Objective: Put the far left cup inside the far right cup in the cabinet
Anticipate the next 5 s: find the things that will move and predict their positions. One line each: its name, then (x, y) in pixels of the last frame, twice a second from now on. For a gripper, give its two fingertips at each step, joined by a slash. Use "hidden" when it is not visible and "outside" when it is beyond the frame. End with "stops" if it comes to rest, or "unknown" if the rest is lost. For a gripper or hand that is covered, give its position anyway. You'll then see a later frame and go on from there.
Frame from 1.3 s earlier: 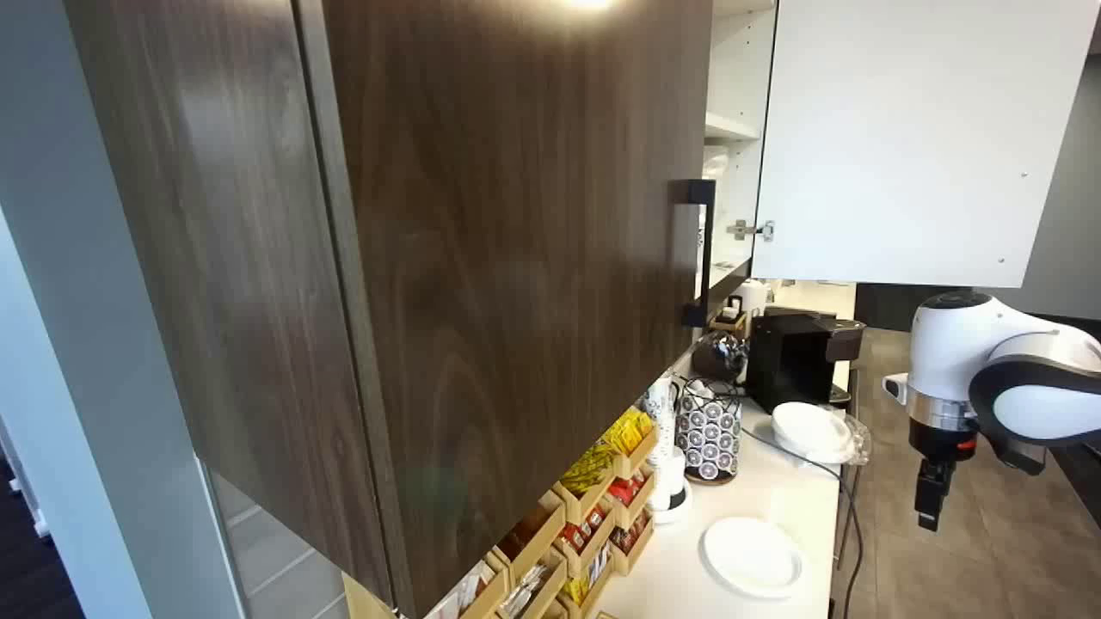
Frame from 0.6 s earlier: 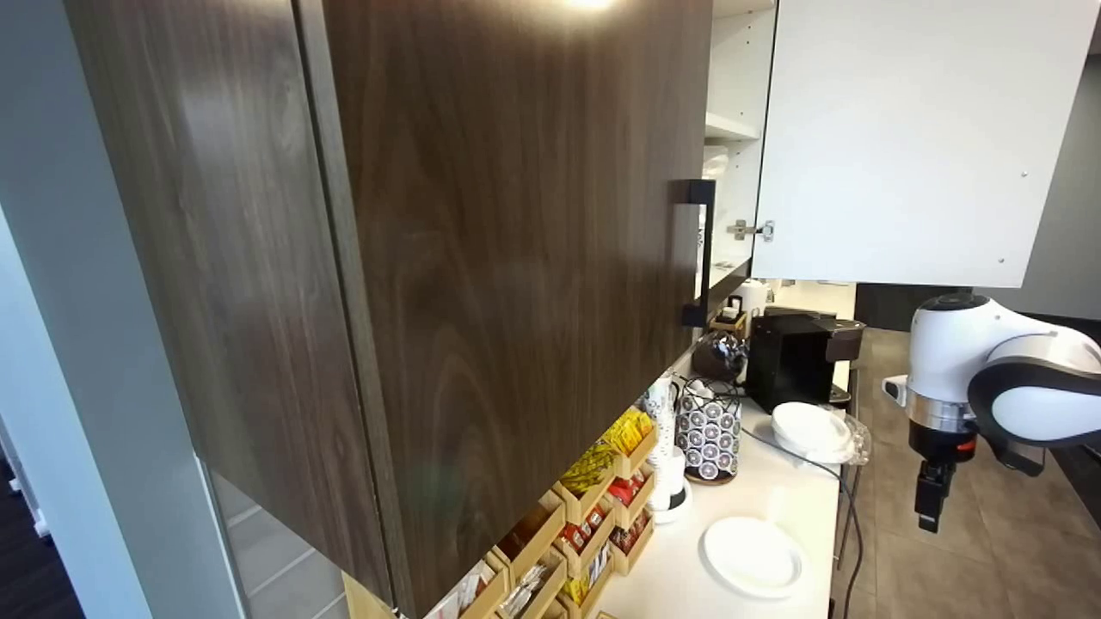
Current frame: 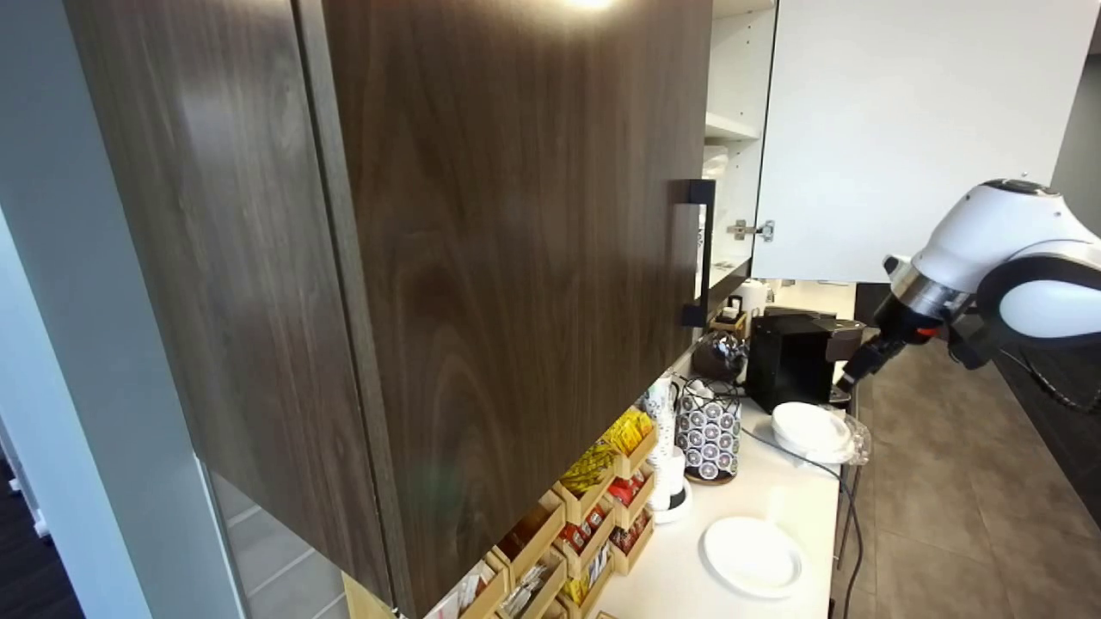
gripper: (867, 371)/(843, 389) (820, 278)/(785, 282) (809, 266)/(774, 268) (808, 258)/(772, 261) (796, 236)/(755, 238) (783, 225)/(741, 222) (750, 236)/(709, 226) (734, 231)/(695, 213) (724, 243)/(685, 223) (716, 253)/(685, 237) (708, 253)/(700, 249)

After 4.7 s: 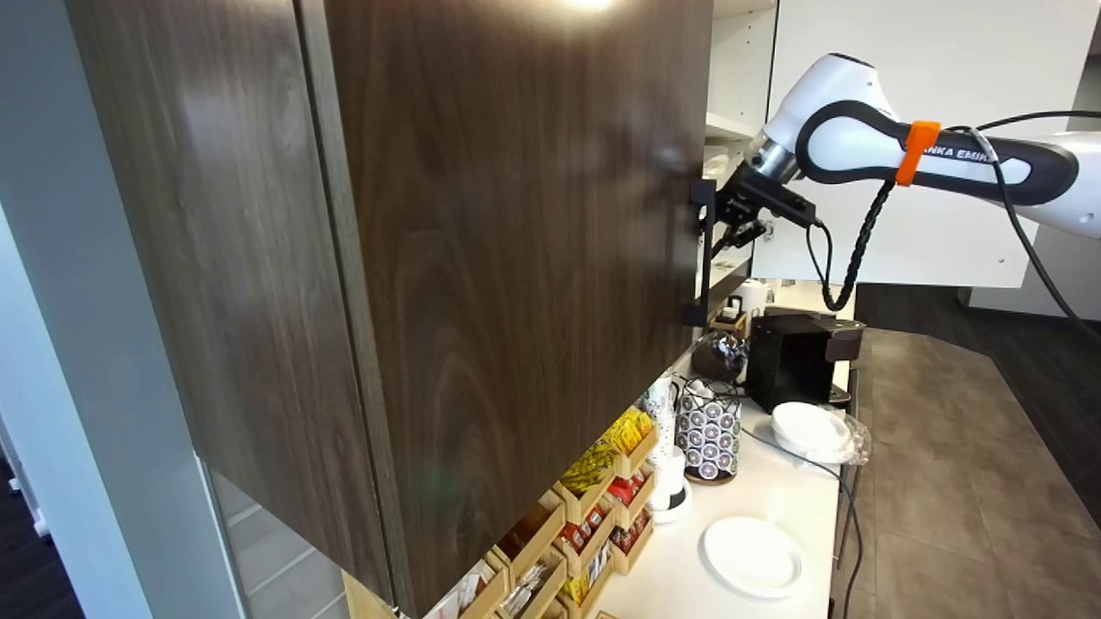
patterned white paper cup: (697, 251) (697, 246) (705, 211) (715, 164) (710, 172) (703, 181) (700, 186) hidden hidden hidden hidden
gripper: (712, 256)/(691, 245) (708, 247)/(706, 246) (716, 215)/(715, 214) (734, 168)/(732, 167) (733, 170)/(732, 169) (727, 177)/(726, 176) (723, 182)/(721, 182) (731, 193)/(730, 192) (732, 200)/(725, 198) (746, 192)/(714, 185) (769, 168)/(728, 158)

